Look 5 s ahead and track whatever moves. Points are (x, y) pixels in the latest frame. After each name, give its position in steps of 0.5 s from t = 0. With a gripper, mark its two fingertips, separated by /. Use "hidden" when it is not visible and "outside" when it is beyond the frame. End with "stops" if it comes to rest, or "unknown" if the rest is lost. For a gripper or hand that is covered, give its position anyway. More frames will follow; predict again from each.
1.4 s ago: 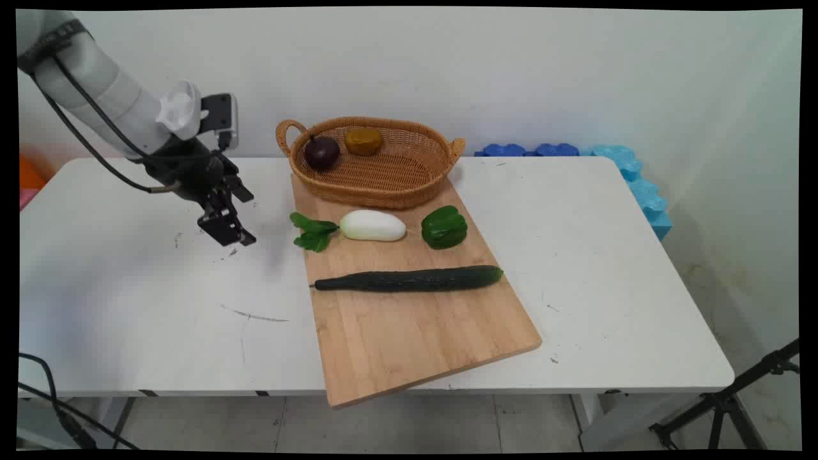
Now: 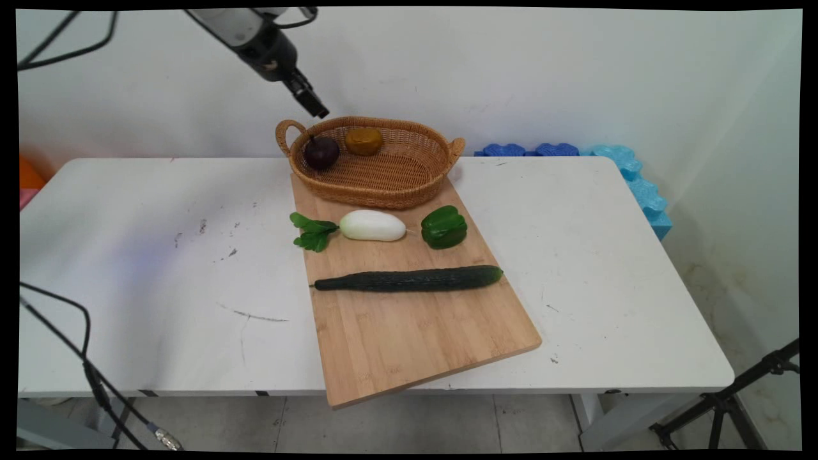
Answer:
yellow-brown potato: (364, 141) (364, 141) (364, 141) (364, 141) (364, 140) (363, 140) (355, 138) (351, 125) (346, 109) (352, 120) (362, 156)
robot gripper: (322, 116)/(325, 111) (342, 127)/(343, 119) (360, 137)/(360, 127) (369, 148)/(366, 134) (371, 153)/(367, 136) (368, 153)/(365, 136) (360, 151)/(358, 133) (356, 137)/(354, 120) (351, 125)/(350, 107) (358, 137)/(356, 118) (369, 176)/(366, 155)

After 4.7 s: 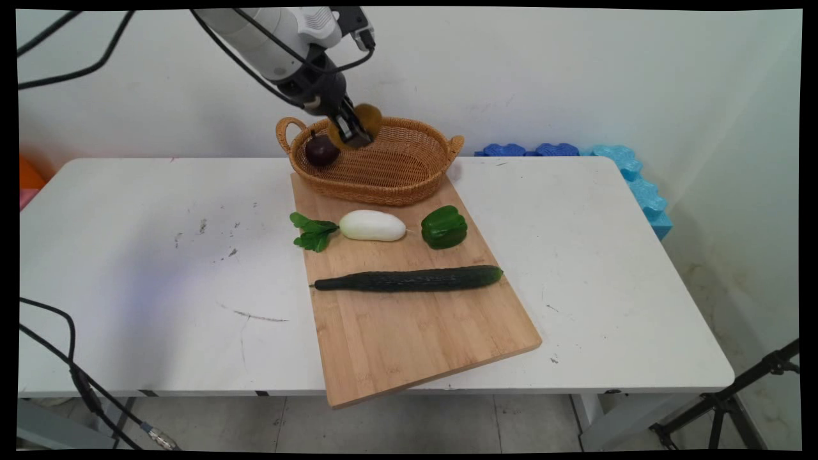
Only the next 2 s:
yellow-brown potato: (355, 127) (366, 171) (376, 233) (382, 263) (388, 288)
robot gripper: (362, 144)/(359, 125) (372, 191)/(370, 170) (382, 254)/(380, 230) (390, 284)/(387, 259) (397, 310)/(393, 285)

